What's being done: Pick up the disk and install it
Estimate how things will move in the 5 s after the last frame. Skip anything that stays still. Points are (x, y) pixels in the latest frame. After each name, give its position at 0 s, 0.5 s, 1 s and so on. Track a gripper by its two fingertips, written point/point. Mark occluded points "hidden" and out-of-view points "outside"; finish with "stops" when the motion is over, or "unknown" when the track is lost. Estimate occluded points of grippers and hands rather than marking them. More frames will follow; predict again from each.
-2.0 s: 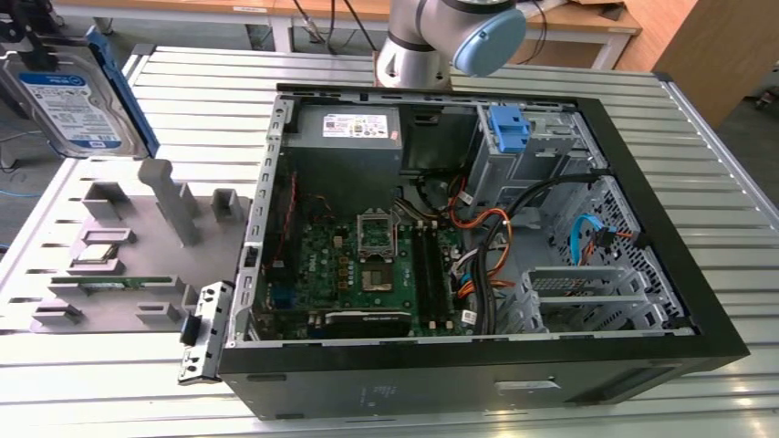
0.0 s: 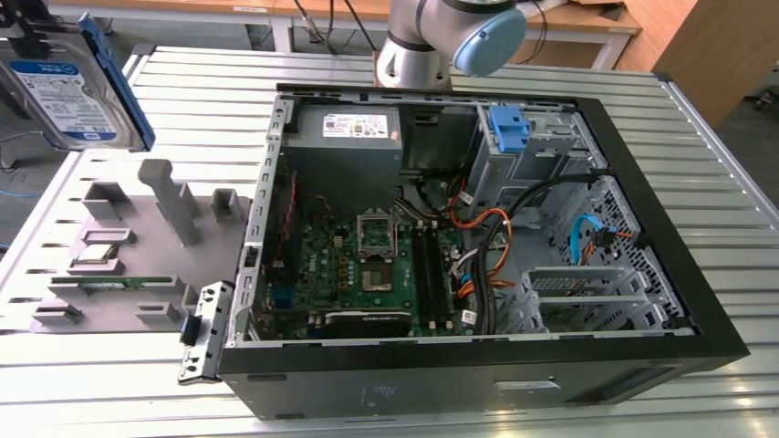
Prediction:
hard disk in blue caddy: (71, 90) (67, 85) (63, 80) (59, 75) (56, 70) (52, 65) (49, 61) (45, 55) (41, 49) (37, 43) (33, 37)
gripper: (52, 54)/(40, 70) (48, 48)/(36, 64) (44, 42)/(32, 58) (41, 37)/(28, 52) (37, 31)/(24, 46) (33, 25)/(20, 40) (29, 19)/(16, 34) (26, 14)/(12, 29) (21, 6)/(7, 21) outside/(0, 12) outside

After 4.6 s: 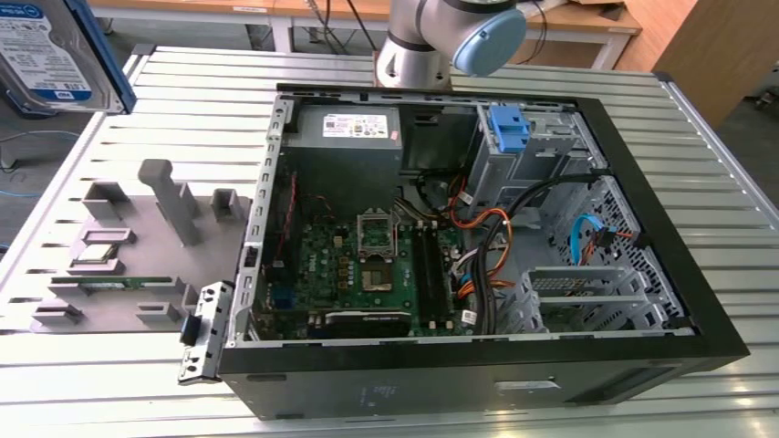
hard disk in blue caddy: (37, 41) (33, 36) (29, 31) (28, 28) (29, 28) (30, 28) (33, 28) (35, 28) (37, 28) (44, 28) (51, 28)

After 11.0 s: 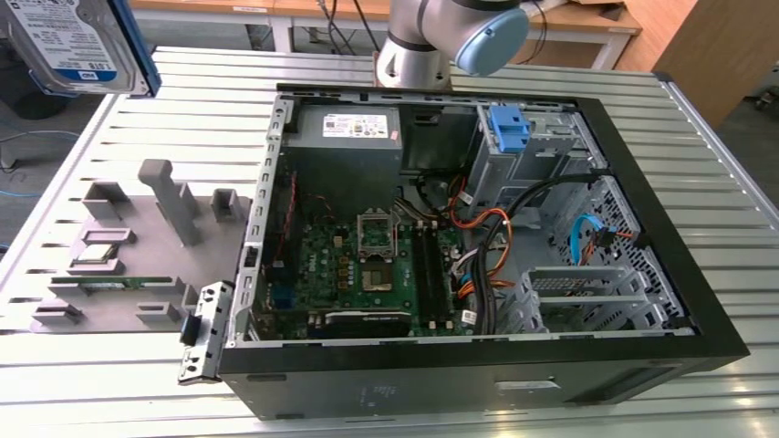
hard disk in blue caddy: (62, 18) (68, 18) (74, 18) (79, 18) (84, 18) (89, 19) (94, 19) (98, 19) (102, 19) stops

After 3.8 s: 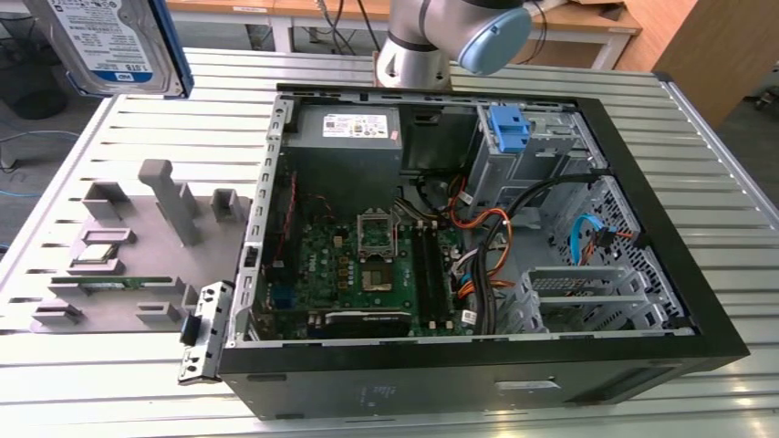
hard disk in blue caddy: (101, 19) (103, 19) (105, 19) (107, 19) (109, 19) (111, 19) (115, 19) (119, 19) (124, 20) (129, 21) (138, 21)

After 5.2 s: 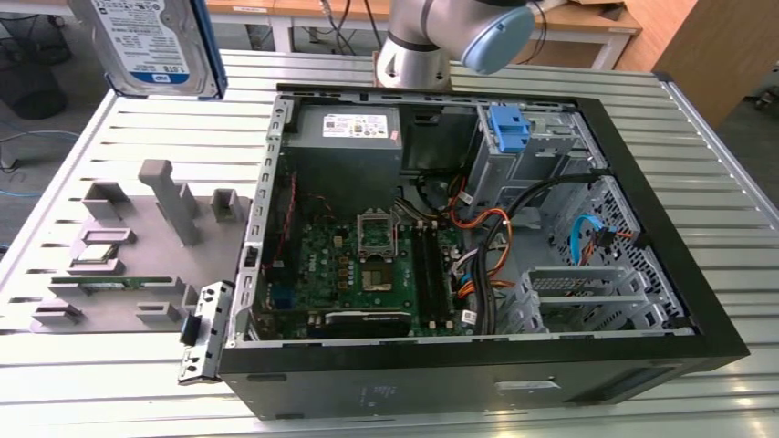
hard disk in blue caddy: (141, 21) (153, 21) (165, 22) (178, 23) (192, 23) (206, 23) (220, 24) (234, 24) (247, 24) (257, 25) (267, 25)

